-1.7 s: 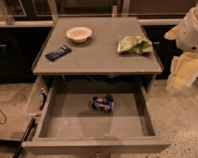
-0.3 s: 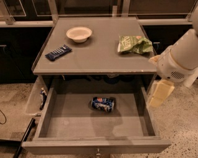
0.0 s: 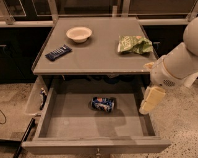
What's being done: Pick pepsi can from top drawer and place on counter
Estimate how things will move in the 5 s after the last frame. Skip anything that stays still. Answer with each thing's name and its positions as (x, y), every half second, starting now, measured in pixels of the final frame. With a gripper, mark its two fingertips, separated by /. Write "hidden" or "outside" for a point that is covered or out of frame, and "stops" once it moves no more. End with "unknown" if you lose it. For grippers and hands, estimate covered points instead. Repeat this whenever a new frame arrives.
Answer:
robot gripper with yellow fingers: (142, 112)/(144, 66) (133, 119)/(135, 78) (128, 121)/(130, 83) (123, 121)/(127, 85) (116, 119)/(123, 87) (112, 119)/(119, 86) (107, 118)/(115, 86) (104, 118)/(111, 88) (101, 116)/(107, 91) (101, 111)/(105, 95) (101, 110)/(106, 96)

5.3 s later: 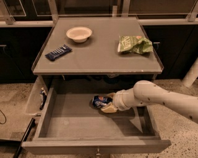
blue pepsi can: (103, 103) (105, 103) (110, 100) (114, 94) (116, 85) (116, 78) (115, 74) (106, 59) (96, 43) (96, 38) (99, 39)
robot gripper with yellow fingers: (101, 110)/(106, 96) (103, 109)/(108, 95) (108, 107)/(112, 93) (112, 101)/(116, 86) (114, 94)/(117, 77) (114, 87)/(117, 68) (113, 83)/(116, 64) (104, 67)/(106, 49) (96, 51)/(98, 33) (95, 45)/(99, 29) (97, 45)/(101, 31)

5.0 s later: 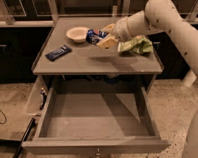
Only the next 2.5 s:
blue pepsi can: (99, 39) (99, 42) (100, 44) (99, 45) (100, 49) (102, 52)
robot gripper with yellow fingers: (97, 45)/(101, 31) (98, 47)/(102, 34) (98, 49)/(102, 37) (98, 51)/(102, 37) (99, 55)/(103, 35) (100, 59)/(104, 33)

